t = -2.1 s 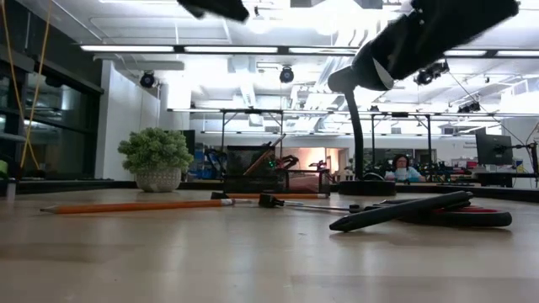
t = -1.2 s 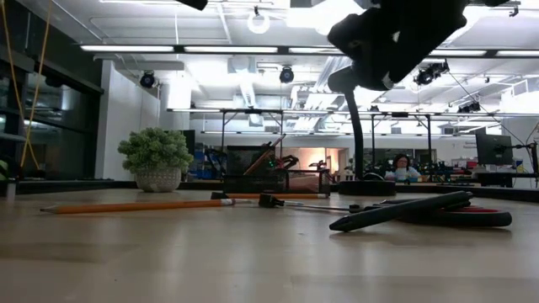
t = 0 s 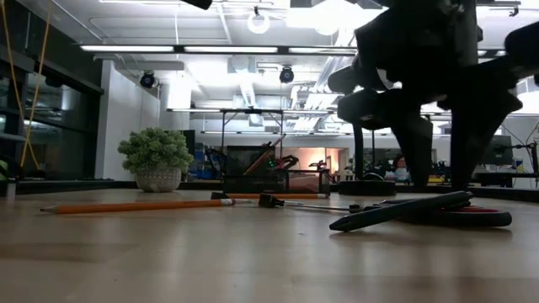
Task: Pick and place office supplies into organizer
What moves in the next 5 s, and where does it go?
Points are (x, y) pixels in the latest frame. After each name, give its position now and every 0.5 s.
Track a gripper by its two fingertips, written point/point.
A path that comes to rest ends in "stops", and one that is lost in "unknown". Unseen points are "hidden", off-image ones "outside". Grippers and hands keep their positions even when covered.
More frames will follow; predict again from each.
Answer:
black pen with logo: (401, 211) (401, 211) (401, 211) (408, 212) (428, 217) (448, 228) (456, 232) (456, 232) (456, 232) (474, 243) (483, 248)
robot's right gripper: (455, 188)/(423, 189) (450, 188)/(419, 188) (466, 202)/(432, 201) (449, 203)/(434, 202) (460, 202)/(459, 202) (446, 185)/(445, 185) outside outside/(536, 205) outside outside outside

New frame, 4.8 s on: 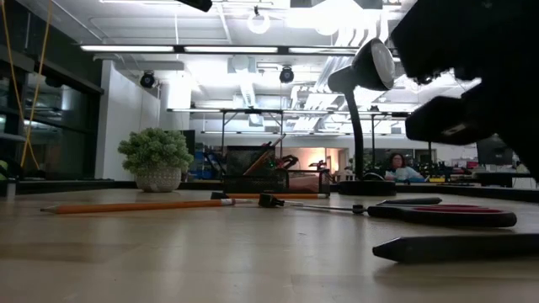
black pen with logo: (483, 247) (483, 248) (483, 248) (483, 248) (483, 248) (483, 248) (483, 248) (483, 248) (490, 255) (497, 261) (498, 262)

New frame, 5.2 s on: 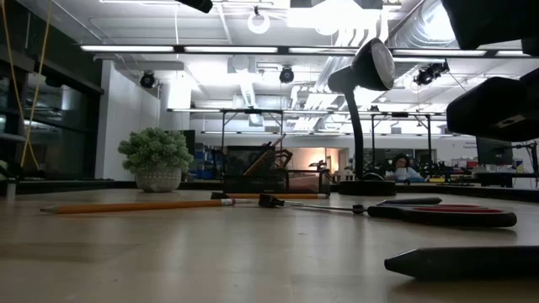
black pen with logo: (498, 262) (498, 262) (494, 260) (484, 253) (474, 247) (468, 245) (463, 242) (395, 168) (327, 95) hidden hidden
robot's left gripper: (210, 8)/(203, 5) (210, 8)/(203, 5) (210, 8)/(203, 5) (209, 10)/(202, 7) (209, 11)/(202, 9) (209, 11)/(202, 9) (209, 13)/(202, 11) (206, 15)/(199, 13) (208, 5)/(201, 1) outside outside
robot's right gripper: outside outside outside outside outside outside outside (491, 189)/(487, 188) (358, 107)/(358, 107) (310, 30)/(311, 31) outside

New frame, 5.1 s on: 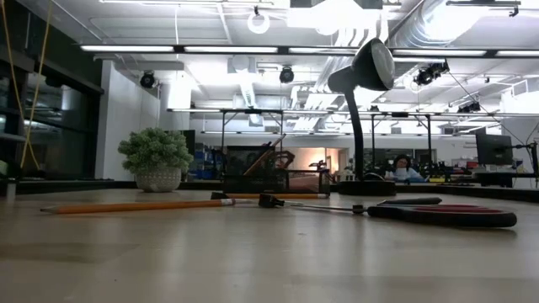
black pen with logo: hidden hidden hidden hidden hidden hidden hidden hidden hidden (279, 62) (271, 93)
robot's left gripper: outside outside outside outside outside outside outside outside outside (286, 44)/(286, 44) (283, 85)/(283, 85)
robot's right gripper: outside outside outside outside outside outside outside outside outside (376, 47)/(376, 47) (382, 75)/(382, 75)

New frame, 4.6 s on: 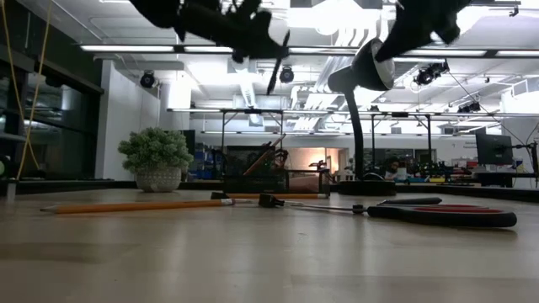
black pen with logo: (279, 62) (269, 101) (256, 119) (255, 154) (255, 162) stops
robot's left gripper: (287, 56)/(287, 56) (278, 94)/(279, 94) (262, 113)/(262, 113) (254, 119)/(257, 119) (264, 112)/(266, 109) (282, 75)/(282, 75) (281, 68)/(281, 68) (280, 70)/(280, 70) (279, 73)/(279, 73) stops
robot's right gripper: (376, 60)/(377, 60) (381, 74)/(382, 74) (376, 81)/(376, 81) (369, 81)/(369, 81) (366, 80)/(366, 80) (387, 107)/(387, 107) (415, 135)/(409, 135) (434, 201)/(422, 199) (428, 199)/(417, 197) (436, 202)/(430, 201) (443, 210)/(443, 210)

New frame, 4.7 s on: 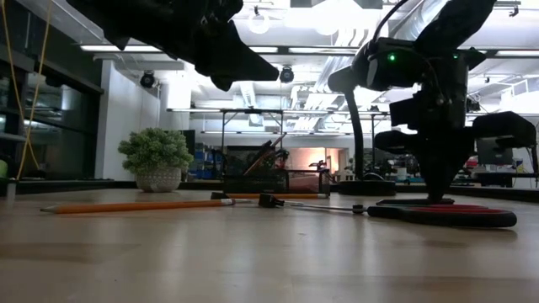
black pen: (415, 202) (406, 201) (396, 201) (388, 200) (387, 200) (374, 192) (332, 152) (290, 112) (268, 73) (254, 21) (248, 5)
robot's left gripper: (278, 76)/(278, 76) (278, 76)/(278, 76) (278, 77)/(278, 77) (278, 78)/(278, 77) (278, 78)/(278, 78) (278, 79)/(278, 79) (278, 79)/(278, 79) (278, 76)/(278, 76) (276, 23)/(276, 23) outside outside
robot's right gripper: (437, 204)/(436, 204) (434, 202)/(434, 202) (404, 186)/(404, 186) (409, 196)/(398, 194) (403, 202)/(390, 200) (404, 205)/(402, 205) (400, 196)/(398, 196) (312, 133)/(312, 133) (279, 91)/(279, 92) (254, 29)/(254, 30) (247, 13)/(247, 14)

